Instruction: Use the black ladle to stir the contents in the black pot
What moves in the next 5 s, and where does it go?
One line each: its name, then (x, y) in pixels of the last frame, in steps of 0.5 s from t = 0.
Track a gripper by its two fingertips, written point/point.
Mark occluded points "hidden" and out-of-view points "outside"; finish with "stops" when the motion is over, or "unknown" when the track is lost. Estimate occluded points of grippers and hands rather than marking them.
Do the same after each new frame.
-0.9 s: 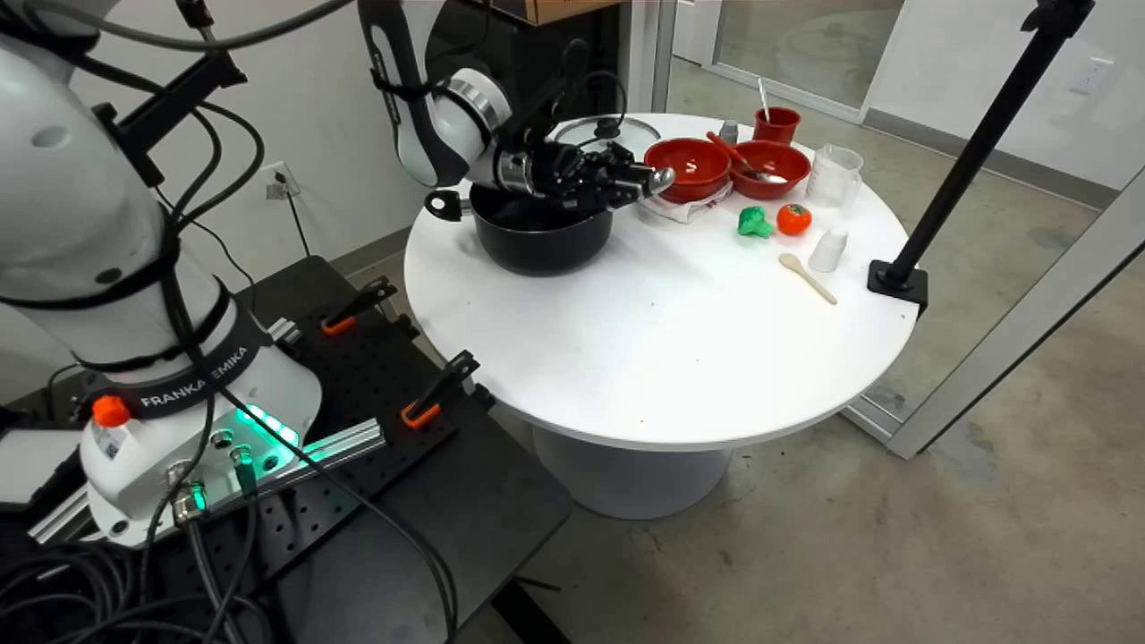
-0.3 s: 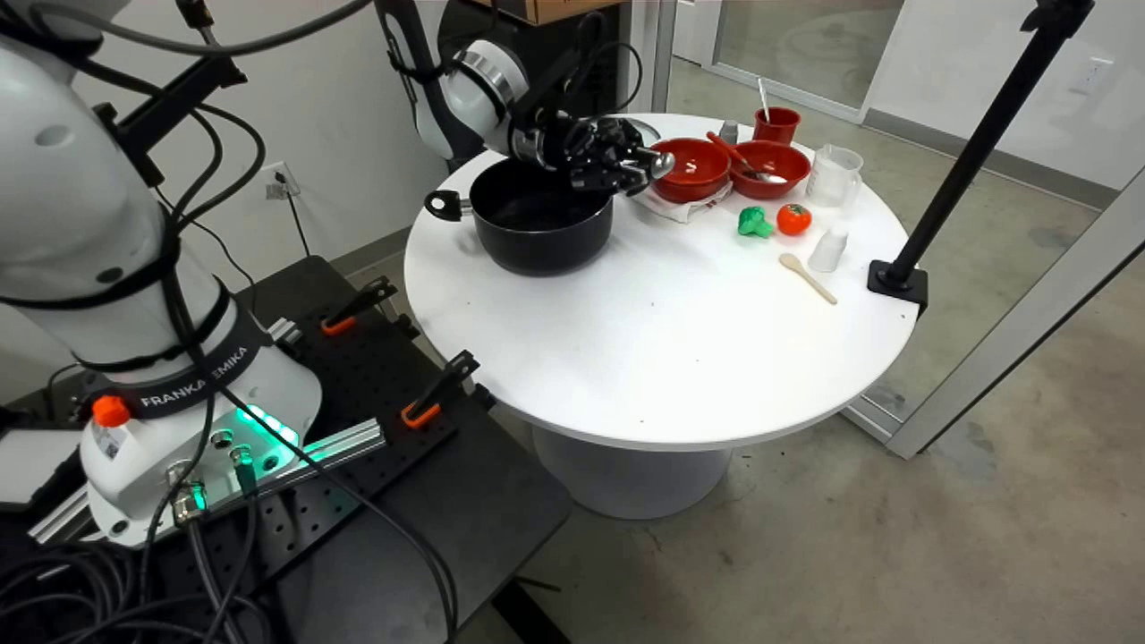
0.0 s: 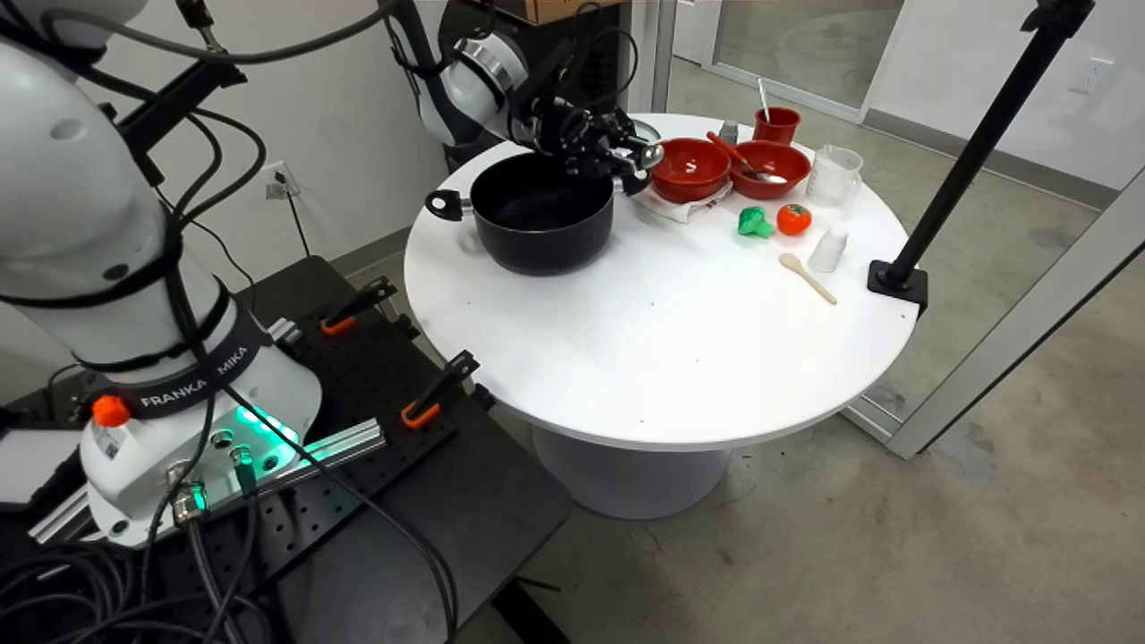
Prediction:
black ladle with silver handle: (610, 165) (589, 176) (592, 186) (627, 181) (628, 167) (611, 154) (606, 137) (605, 116) (614, 107) (684, 112) (707, 147)
gripper: (650, 149)/(637, 164) (624, 162)/(612, 176) (635, 173)/(623, 187) (679, 176)/(666, 191) (668, 153)/(655, 168) (646, 141)/(634, 157) (641, 114)/(634, 134) (634, 81)/(632, 106) (648, 77)/(642, 101) (732, 69)/(720, 91) (768, 153)/(749, 170)

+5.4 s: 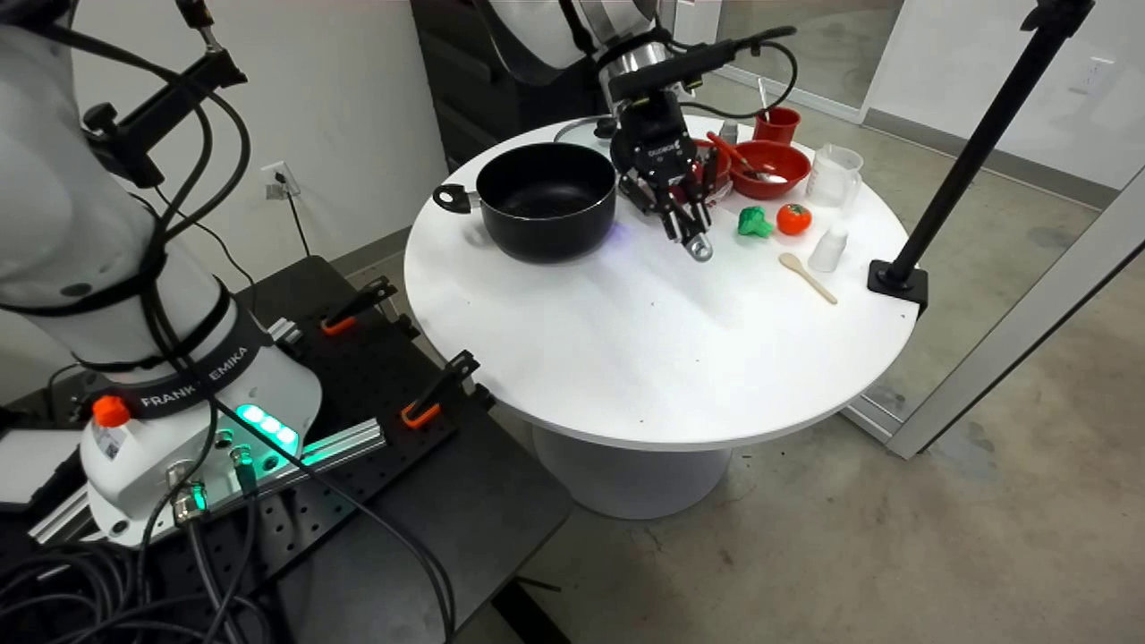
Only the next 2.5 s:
black ladle with silver handle: (669, 211) (658, 222) (646, 233) (655, 239) (663, 275) (671, 307)
gripper: (707, 232)/(685, 240) (662, 268)/(640, 266) (644, 285)/(623, 275) (639, 278)/(622, 266) (649, 313)/(632, 302) (659, 348)/(636, 334)

